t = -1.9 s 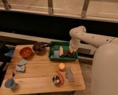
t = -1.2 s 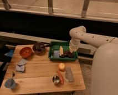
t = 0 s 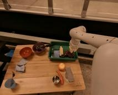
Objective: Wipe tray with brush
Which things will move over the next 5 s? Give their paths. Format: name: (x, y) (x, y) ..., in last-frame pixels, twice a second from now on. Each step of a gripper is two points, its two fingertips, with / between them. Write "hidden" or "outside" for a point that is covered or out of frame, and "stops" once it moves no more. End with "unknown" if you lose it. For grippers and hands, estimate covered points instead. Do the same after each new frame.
robot's right gripper: (71, 52)/(76, 50) (67, 50)/(72, 47) (56, 46)/(60, 42) (54, 46)/(57, 42) (48, 47)/(53, 41) (39, 48)/(46, 40) (39, 48)/(45, 40) (39, 47)/(45, 40) (39, 49)/(45, 42) (38, 50)/(44, 43) (38, 50)/(43, 44)

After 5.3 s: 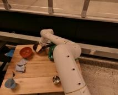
black dish brush: (44, 47) (45, 47) (45, 47) (45, 46) (47, 45) (52, 43) (56, 42) (60, 45) (63, 46) (64, 46) (64, 46)
purple bowl: (39, 48) (41, 47) (41, 46) stops
robot's right gripper: (39, 50)/(44, 44) (40, 50)/(44, 44) (41, 48)/(43, 46) (42, 46)/(42, 46) (44, 44)/(44, 43) (48, 41)/(49, 41) (54, 42)/(55, 42) (58, 45)/(58, 44) (62, 45)/(62, 45) (62, 45)/(63, 45) (64, 45)/(64, 45)

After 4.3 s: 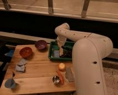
black dish brush: (64, 46) (64, 46) (65, 46) (65, 45) (66, 44) (66, 42) (62, 42) (63, 45) (65, 45) (61, 44) (62, 42)
robot's right gripper: (62, 45)/(63, 45) (62, 45)/(62, 45) (65, 45)/(65, 45) (63, 44)/(64, 43) (63, 43)/(64, 43) (65, 42)/(65, 41) (59, 41)/(60, 41) (60, 43)/(61, 43) (64, 43)/(65, 43) (59, 42)/(60, 42) (60, 42)/(61, 42)

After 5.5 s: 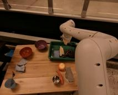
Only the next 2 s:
black dish brush: (69, 43) (71, 44) (67, 45) (68, 47) (70, 45)
robot's right gripper: (68, 43)/(68, 42) (69, 43)/(70, 43) (66, 44)/(66, 44) (67, 47)/(67, 46) (68, 44)/(68, 43)

